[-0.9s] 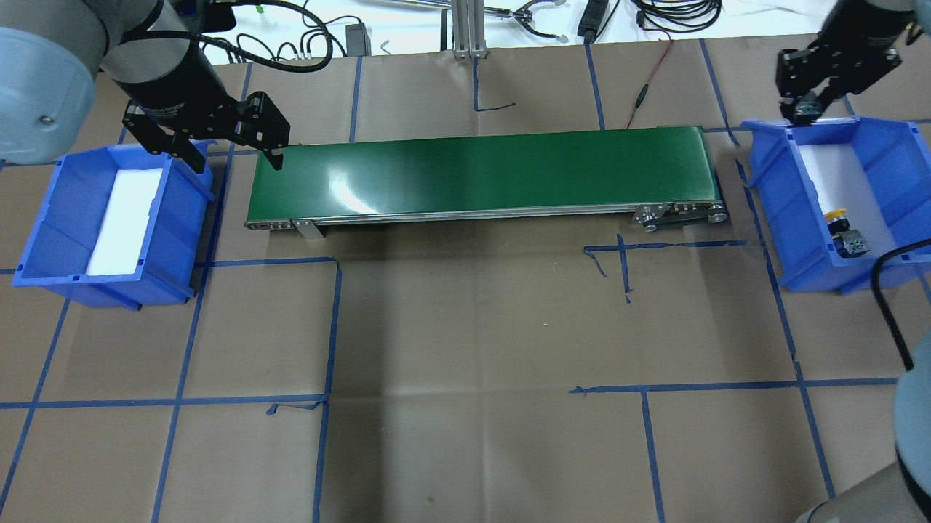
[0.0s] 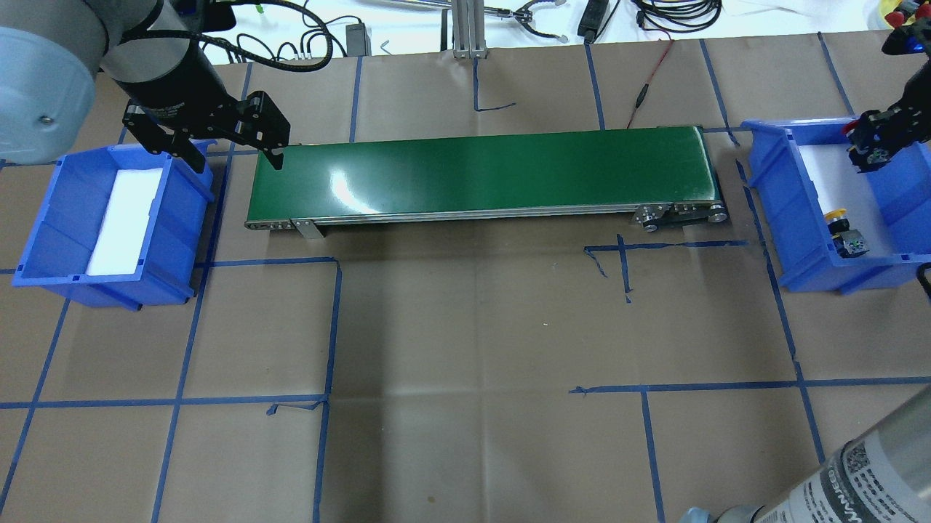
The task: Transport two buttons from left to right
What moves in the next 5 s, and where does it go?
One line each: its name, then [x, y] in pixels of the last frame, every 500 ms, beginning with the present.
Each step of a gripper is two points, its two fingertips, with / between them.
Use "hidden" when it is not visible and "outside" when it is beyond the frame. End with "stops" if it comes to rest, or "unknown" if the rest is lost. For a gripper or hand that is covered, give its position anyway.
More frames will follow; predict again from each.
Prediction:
red-capped push button: [864, 148] [837, 165] [821, 171] [820, 171] [819, 171] [819, 171] [819, 171] [819, 171] [819, 171] [819, 171] hidden
robot's right gripper: [857, 159]/[880, 156] [830, 178]/[851, 176] [815, 184]/[836, 181] [811, 173]/[848, 167] [837, 128]/[891, 117] [813, 98]/[873, 82] [772, 127]/[844, 125] [655, 155]/[729, 156] [634, 162]/[710, 169] [625, 171]/[704, 173] [624, 174]/[703, 176]

